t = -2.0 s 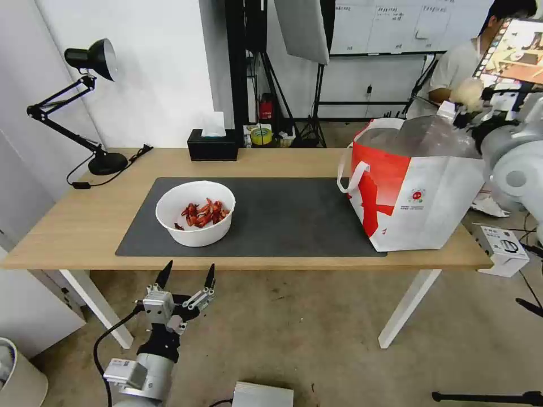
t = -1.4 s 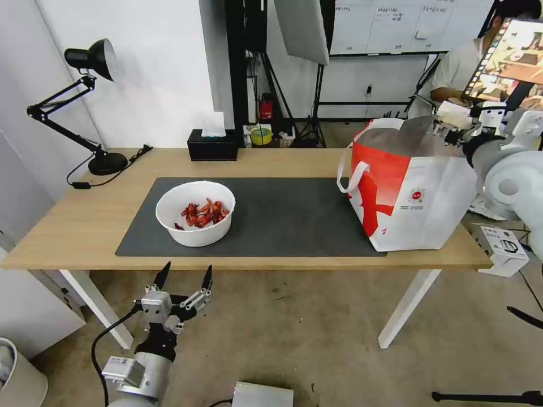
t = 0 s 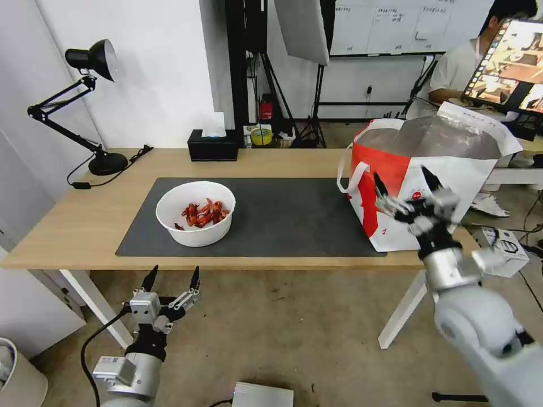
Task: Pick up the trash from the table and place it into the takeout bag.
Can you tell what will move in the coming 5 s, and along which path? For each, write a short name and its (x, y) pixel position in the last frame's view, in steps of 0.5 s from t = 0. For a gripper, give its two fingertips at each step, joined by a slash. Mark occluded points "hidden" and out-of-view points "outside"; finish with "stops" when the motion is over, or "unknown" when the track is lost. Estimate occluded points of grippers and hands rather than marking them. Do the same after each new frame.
robot's left gripper: (155, 268)/(198, 268) (164, 269)/(205, 269) (163, 263)/(204, 264) (165, 260)/(206, 262) (164, 261)/(205, 261) (147, 224)/(189, 227) (139, 188)/(174, 190) (140, 190)/(173, 190) (149, 205)/(180, 205) (155, 208)/(181, 207) (166, 207)/(175, 207)
robot's right gripper: (422, 167)/(376, 174) (429, 240)/(382, 241) (412, 264)/(365, 265) (417, 268)/(369, 268) stops

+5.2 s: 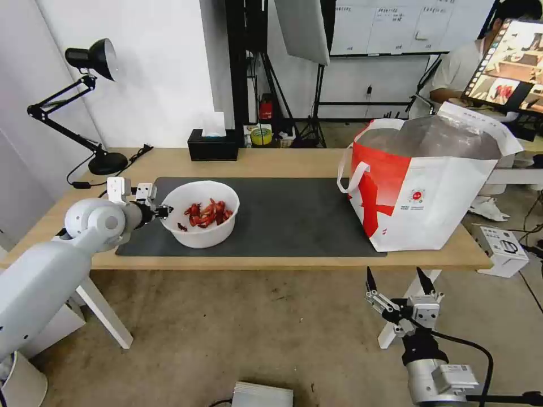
white bowl of crayfish shells: (199, 214) (208, 220) (240, 209) (278, 191) (321, 163) (363, 127) (412, 104) (411, 107) (399, 128) (397, 134) (396, 137)
robot's left gripper: (170, 207)/(172, 207) (179, 207)/(179, 207) (208, 191)/(208, 191) (244, 169)/(244, 169) (281, 141)/(281, 141) (318, 100)/(318, 100) (367, 91)/(367, 91) (359, 94)/(359, 94) (353, 118)/(363, 115) (356, 117)/(392, 110) (373, 120)/(424, 109)

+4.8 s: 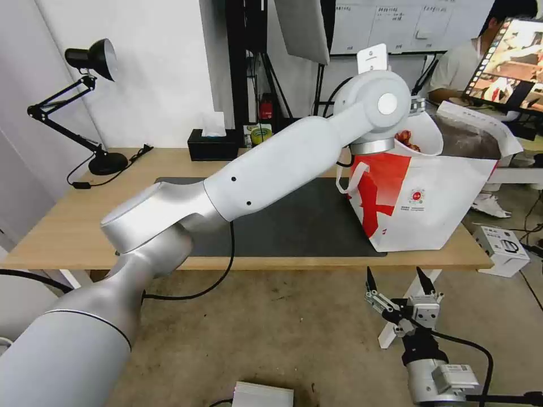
white bowl of crayfish shells: (397, 136) (395, 141) (393, 152) (390, 165) stops
robot's left gripper: (365, 118)/(414, 107) (380, 122)/(431, 109) (391, 114)/(445, 97) (354, 117)/(400, 104) (263, 133)/(299, 134) (182, 177)/(220, 179) (145, 224)/(188, 224) (158, 245)/(203, 252) (155, 257)/(200, 264) (152, 254)/(197, 261) (150, 254)/(195, 259)

